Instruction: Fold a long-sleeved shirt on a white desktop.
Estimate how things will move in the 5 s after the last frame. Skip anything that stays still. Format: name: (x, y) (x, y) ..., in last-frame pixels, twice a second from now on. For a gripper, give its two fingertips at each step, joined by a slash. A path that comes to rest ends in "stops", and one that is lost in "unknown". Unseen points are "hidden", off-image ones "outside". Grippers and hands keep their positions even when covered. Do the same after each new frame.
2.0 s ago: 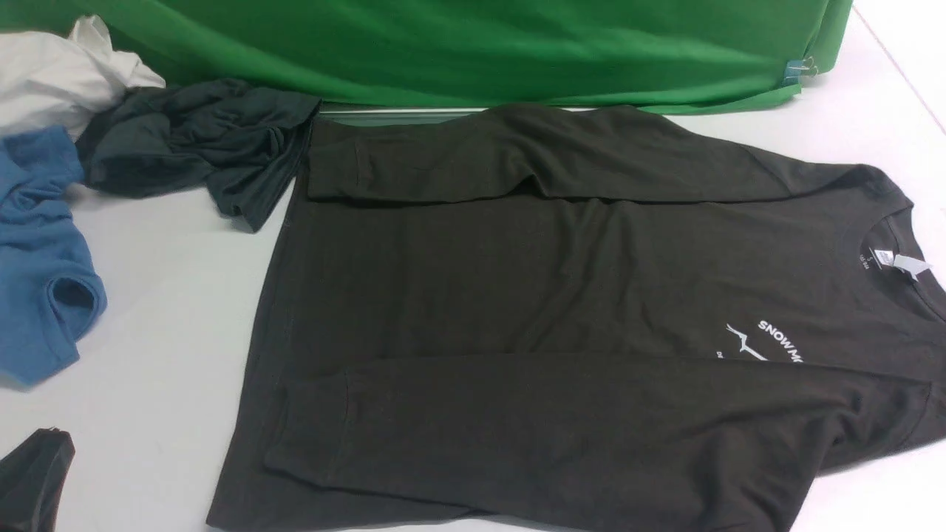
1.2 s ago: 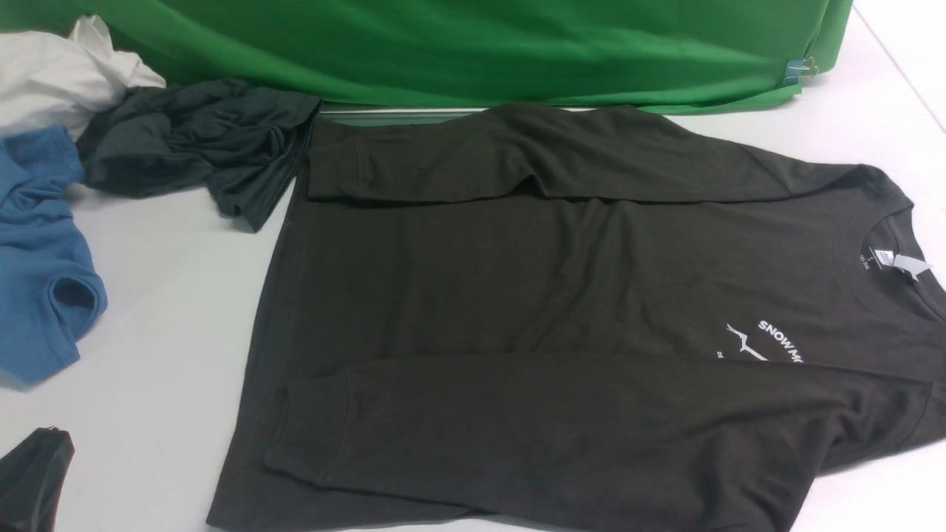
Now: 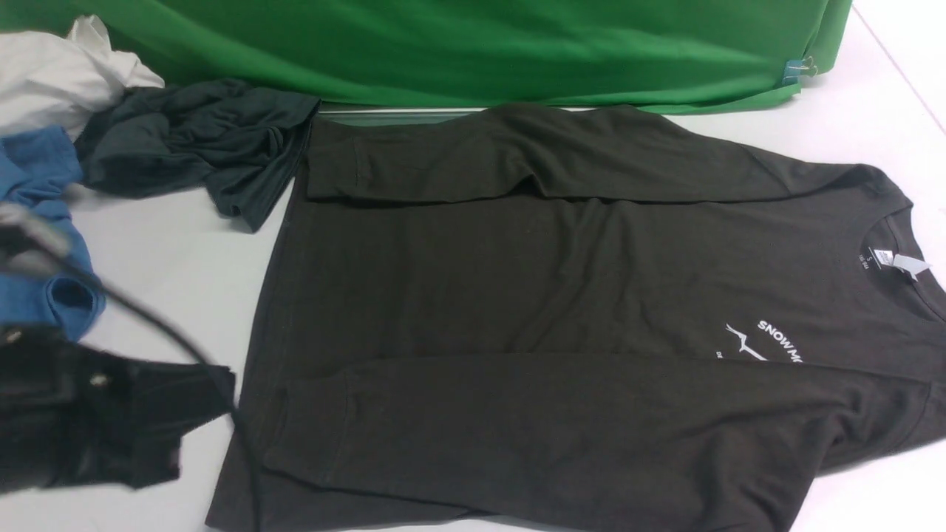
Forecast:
robot's left gripper: (215, 388)/(218, 389) (311, 362)/(313, 363) (305, 386)/(307, 387) (269, 409)/(272, 411) (285, 353)/(317, 388) (302, 391)/(314, 409) (302, 382)/(306, 388) (304, 363)/(308, 368) (299, 358)/(316, 383) (310, 377)/(317, 387) (307, 355)/(308, 356)
robot's right gripper: outside outside outside (892, 398)/(912, 379) (878, 391)/(900, 365) (877, 377)/(899, 350) (876, 370)/(899, 343) (875, 361)/(899, 333) stops

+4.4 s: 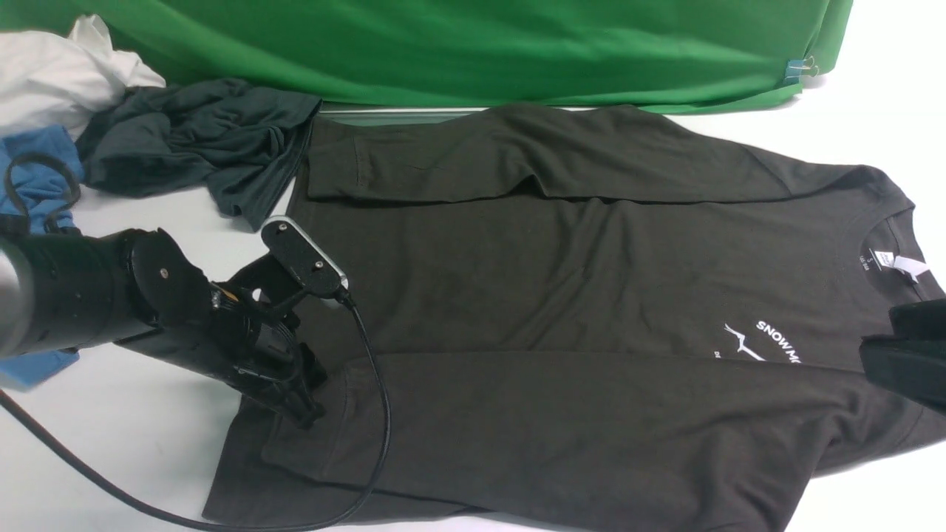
robot's left gripper: (305, 368)/(319, 386) (309, 366)/(310, 367) (306, 366)/(308, 369) (292, 377)/(311, 403) (296, 351)/(312, 370) (299, 370)/(314, 388) (297, 372)/(315, 388) (294, 365)/(314, 379) (307, 380)/(309, 381) (311, 353)/(314, 355) (322, 283)/(324, 285)
robot's right gripper: (873, 360)/(898, 332) (873, 360)/(898, 332) (850, 362)/(875, 338) (840, 365)/(865, 341) (840, 364)/(865, 340) (839, 355)/(864, 331) (839, 354)/(864, 330) (838, 350)/(863, 327) (837, 350)/(863, 327) (837, 346)/(863, 323) (807, 368)/(836, 349)

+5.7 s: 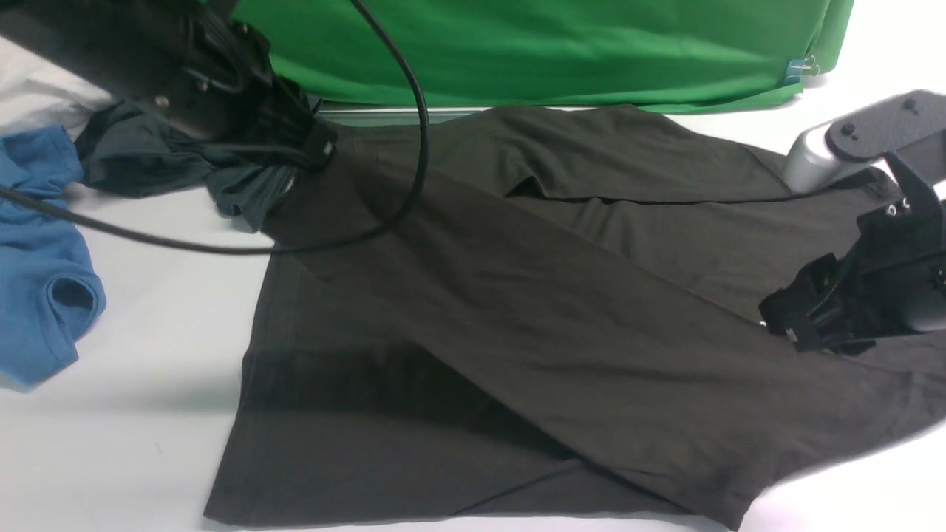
robot's left gripper: (317, 150)/(320, 152) (317, 195)/(320, 196) (297, 217)/(329, 239) (317, 179)/(320, 182) (340, 157)/(349, 200) (355, 178)/(357, 202) (356, 174)/(357, 177) (347, 154)/(348, 158) (322, 235)/(323, 239) (320, 303)/(321, 323) (300, 364)/(312, 424)
robot's right gripper: (770, 315)/(805, 297) (775, 320)/(810, 302) (835, 347)/(886, 328) (769, 362)/(811, 333) (819, 242)/(866, 202) (824, 250)/(872, 212) (825, 262)/(872, 225) (827, 276)/(873, 239) (827, 277)/(873, 239) (827, 277)/(873, 239) (830, 285)/(875, 246)

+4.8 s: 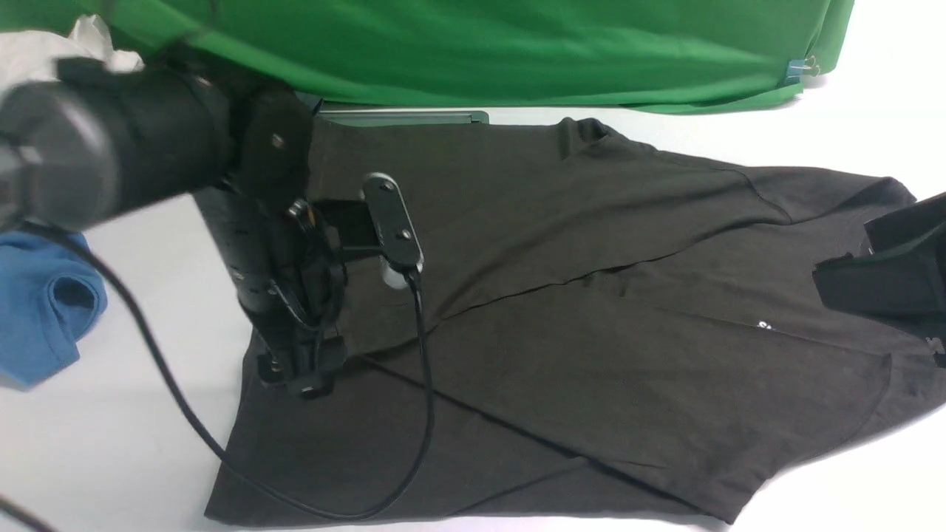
dark long-sleeved shirt: (569, 325) (569, 325) (569, 325) (569, 325) (572, 334) (573, 337) (575, 346) (572, 330) (566, 294) (561, 262) (558, 244)
robot's left gripper: (305, 317)/(318, 385) (264, 511)/outside (264, 482)/outside (227, 509)/(227, 514) (228, 510)/(229, 515) (217, 502)/(218, 507) (216, 498)/(217, 503) (203, 438)/(206, 442) (218, 260)/(221, 262) (228, 211)/(231, 213) (256, 160)/(259, 162)
robot's right gripper: (829, 282)/(874, 243) (830, 285)/(875, 247) (830, 285)/(876, 247) (822, 295)/(868, 259) (798, 514)/(803, 440) outside/(772, 470) (758, 518)/(753, 496) (788, 473)/(789, 468) (726, 289)/(727, 286) (691, 168)/(692, 165) (652, 138)/(654, 136)

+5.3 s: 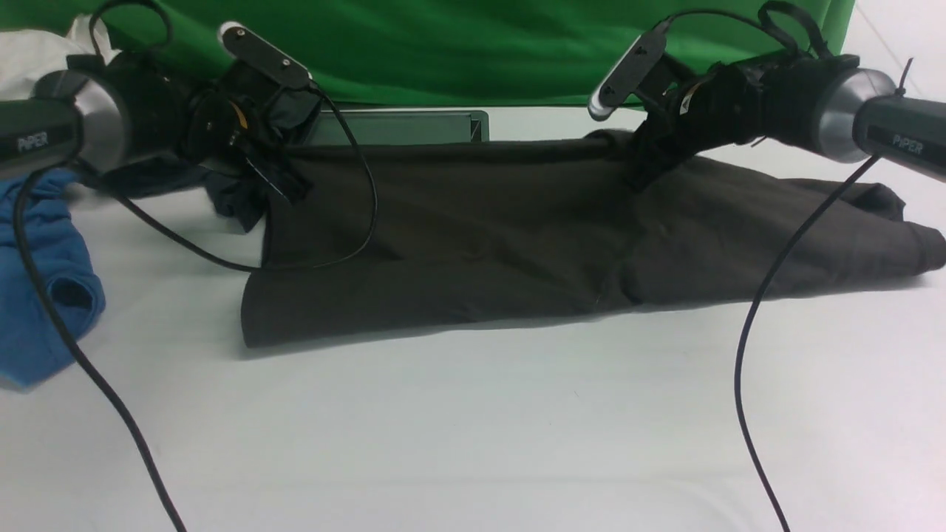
robot's left gripper: (265, 158)/(268, 160) (259, 126)/(286, 143) (281, 134)/(292, 139) (389, 223)/(391, 224) (376, 244)/(377, 245) (375, 243)/(376, 244) (375, 243)/(376, 244) (374, 246)/(375, 247) (371, 249)/(372, 250) (374, 246)/(376, 247) (348, 104)/(349, 105)
robot's right gripper: (636, 148)/(646, 135) (672, 130)/(702, 102) (829, 187)/(871, 182) (812, 225)/(849, 219) (834, 218)/(840, 217) (835, 224)/(858, 219) (848, 220)/(852, 220) (860, 161)/(868, 159) (899, 188)/outside (843, 210)/(906, 223) (851, 232)/(860, 234)

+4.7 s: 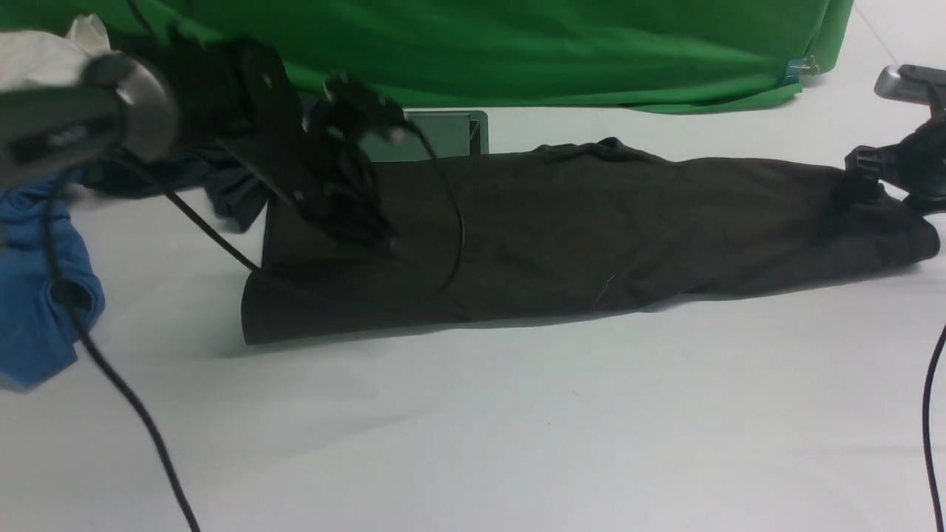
dark long-sleeved shirt: (560, 236) (573, 242) (668, 242) (616, 221) (562, 230) (549, 245) (547, 254) (549, 262) (551, 267) (552, 262) (554, 257)
robot's left gripper: (373, 233)/(374, 234) (305, 11)/(307, 13) outside outside outside outside (390, 77)/(391, 78) (408, 248)/(409, 249) (373, 200)/(374, 201) (229, 24)/(232, 25) (100, 312)/(103, 314)
robot's right gripper: (832, 210)/(892, 220) (887, 239)/(896, 240) outside outside (483, 66)/(491, 69) (432, 20)/(481, 41) (620, 160)/(623, 160) (555, 302)/(559, 303) (655, 203)/(661, 203) (666, 204)/(672, 203) (746, 141)/(756, 140)

